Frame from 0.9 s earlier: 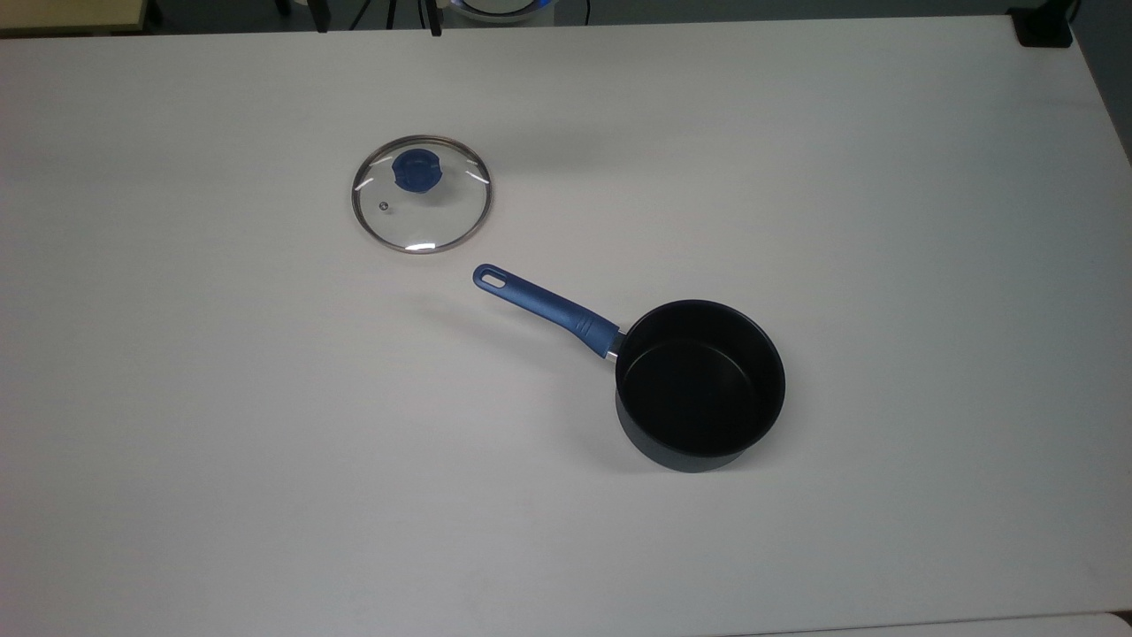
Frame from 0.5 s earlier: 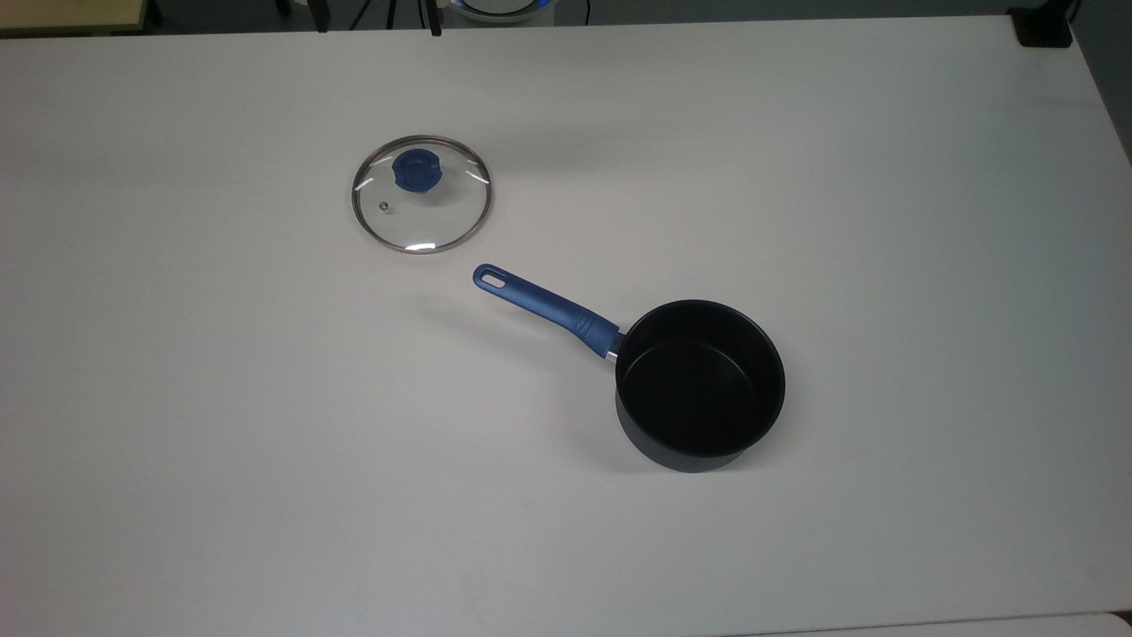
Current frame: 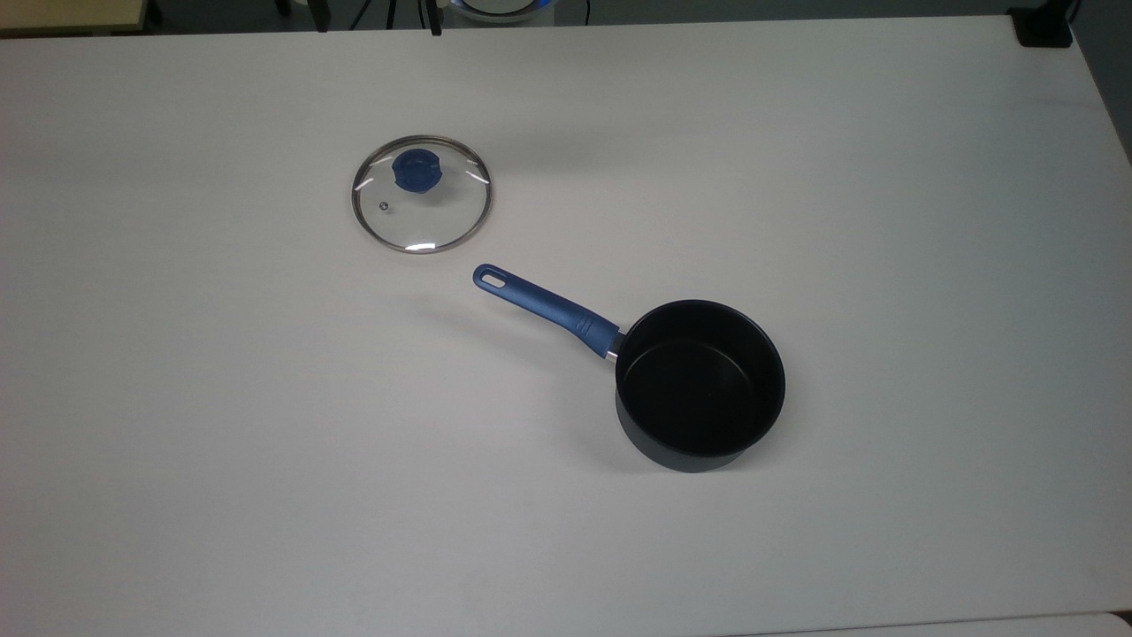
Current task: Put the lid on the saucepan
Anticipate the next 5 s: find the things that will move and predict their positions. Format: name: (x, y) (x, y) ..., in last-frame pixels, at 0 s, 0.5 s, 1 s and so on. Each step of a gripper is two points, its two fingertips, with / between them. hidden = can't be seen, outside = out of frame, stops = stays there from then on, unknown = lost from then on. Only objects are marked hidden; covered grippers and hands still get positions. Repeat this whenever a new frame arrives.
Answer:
glass lid with blue knob: (421, 193) (421, 193) (421, 193) (421, 193) (421, 193) (432, 187) (498, 156) (625, 266) (683, 338) (704, 370) (707, 368)
robot gripper: (322, 30)/(437, 34) (291, 37)/(399, 22) (330, 120)/(421, 109) (352, 150)/(436, 139) (380, 181)/(454, 170) (401, 178)/(458, 170) (459, 136)/(525, 138) (590, 232)/(653, 254) (653, 303)/(712, 330) (679, 338)/(734, 366) (683, 338)/(737, 365)

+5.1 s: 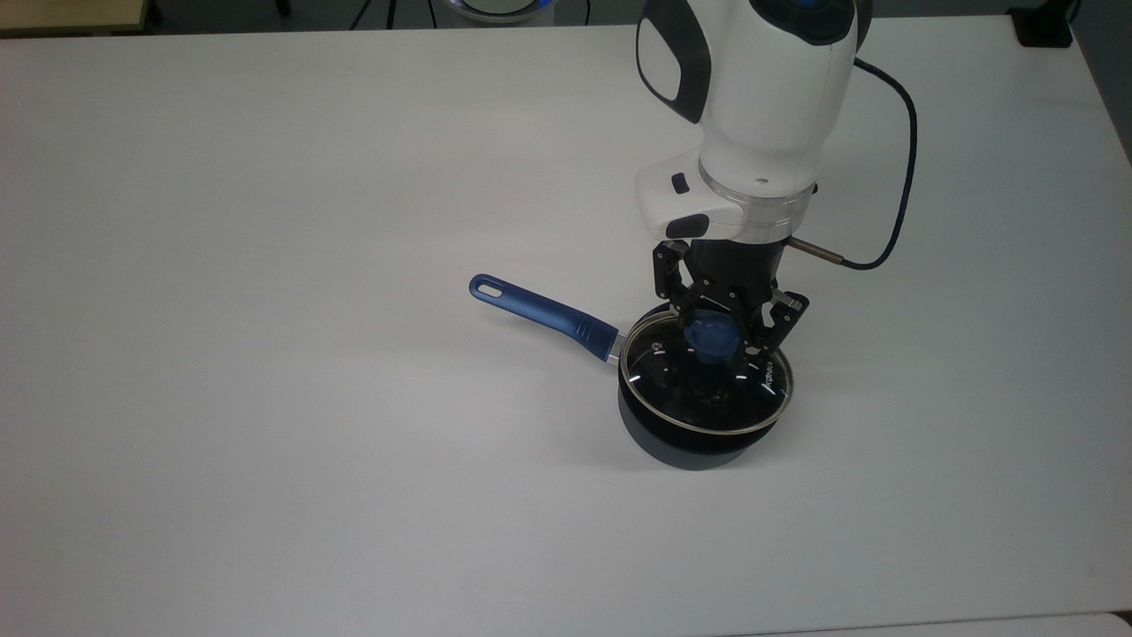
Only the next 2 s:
robot gripper: (683, 338)/(738, 364) (671, 329)/(746, 371) (629, 256)/(718, 303) (530, 140)/(618, 193) (426, 51)/(522, 103)

